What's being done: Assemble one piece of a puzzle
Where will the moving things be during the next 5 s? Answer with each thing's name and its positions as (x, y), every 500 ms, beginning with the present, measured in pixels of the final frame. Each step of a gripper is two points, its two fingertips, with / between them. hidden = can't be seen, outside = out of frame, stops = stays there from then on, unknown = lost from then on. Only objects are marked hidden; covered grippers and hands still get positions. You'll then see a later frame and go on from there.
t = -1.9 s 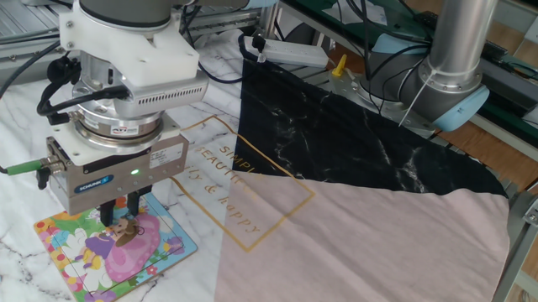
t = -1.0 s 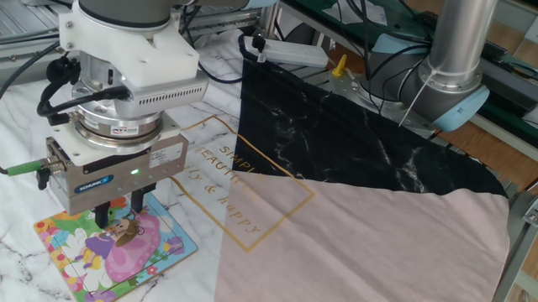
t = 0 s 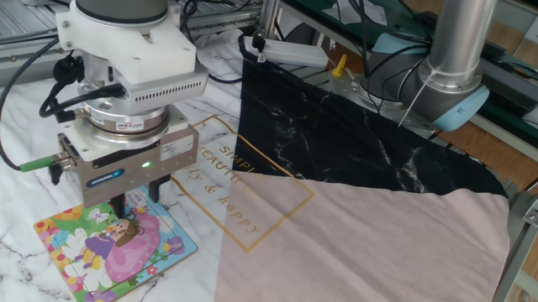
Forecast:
black two-finger gripper: (120, 217)/(155, 201) (125, 211)/(160, 195) (129, 207)/(163, 191) (133, 204)/(166, 188) (134, 204)/(167, 188) (132, 205)/(165, 188) (127, 205)/(160, 189) (123, 207)/(161, 188) (120, 209)/(166, 186) (118, 207)/(166, 183) (117, 204)/(165, 180)

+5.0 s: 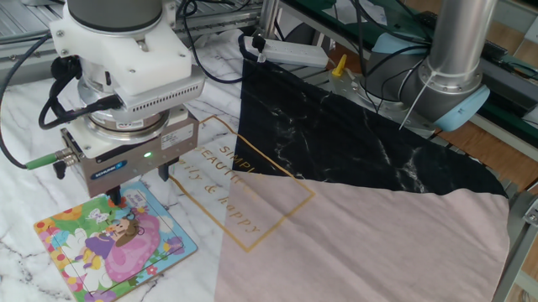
black two-finger gripper: (117, 204)/(165, 180) (117, 204)/(164, 181) (116, 204)/(164, 181) (116, 205)/(164, 181) (116, 206)/(164, 182) (116, 207)/(164, 183) (116, 208)/(165, 184) (116, 211)/(165, 186) (116, 215)/(164, 190) (117, 203)/(166, 179) (118, 201)/(166, 178)

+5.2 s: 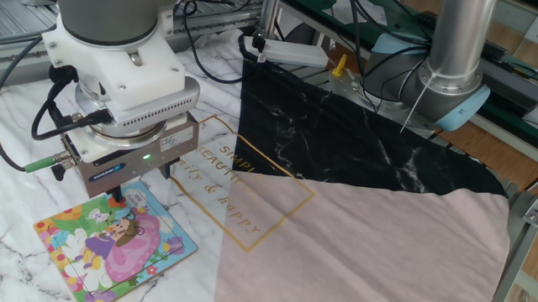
black two-finger gripper: (119, 201)/(166, 178) (118, 205)/(166, 181) (118, 204)/(166, 180) (118, 202)/(166, 179) (118, 201)/(166, 178) (127, 206)/(175, 181) (135, 217)/(184, 191) (141, 230)/(191, 203) (143, 235)/(193, 208) stops

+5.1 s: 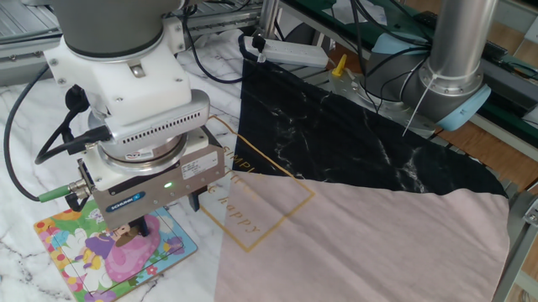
black two-finger gripper: (145, 237)/(196, 211) (144, 236)/(195, 211) (143, 236)/(193, 211) (142, 236)/(192, 211) (141, 237)/(192, 212) (139, 239)/(190, 213) (137, 241)/(189, 215) stops

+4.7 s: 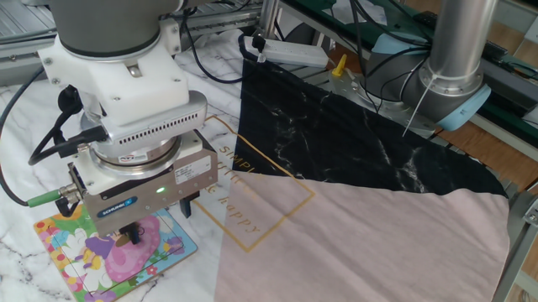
black two-finger gripper: (135, 243)/(187, 217) (136, 242)/(187, 215) (136, 240)/(187, 213) (137, 236)/(188, 210) (134, 232)/(185, 206) (130, 230)/(180, 203) (127, 229)/(177, 203) (126, 229)/(175, 203) (123, 232)/(173, 206) (124, 225)/(175, 199) (122, 219)/(174, 193)

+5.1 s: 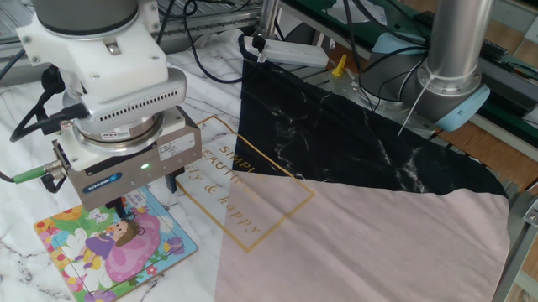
black two-finger gripper: (122, 218)/(173, 192) (124, 217)/(173, 192) (126, 217)/(175, 192) (124, 213)/(174, 188) (124, 222)/(175, 195) (126, 228)/(178, 202) (128, 233)/(179, 206) (130, 235)/(181, 208) (130, 235)/(181, 208) (122, 224)/(179, 200) (115, 213)/(178, 194)

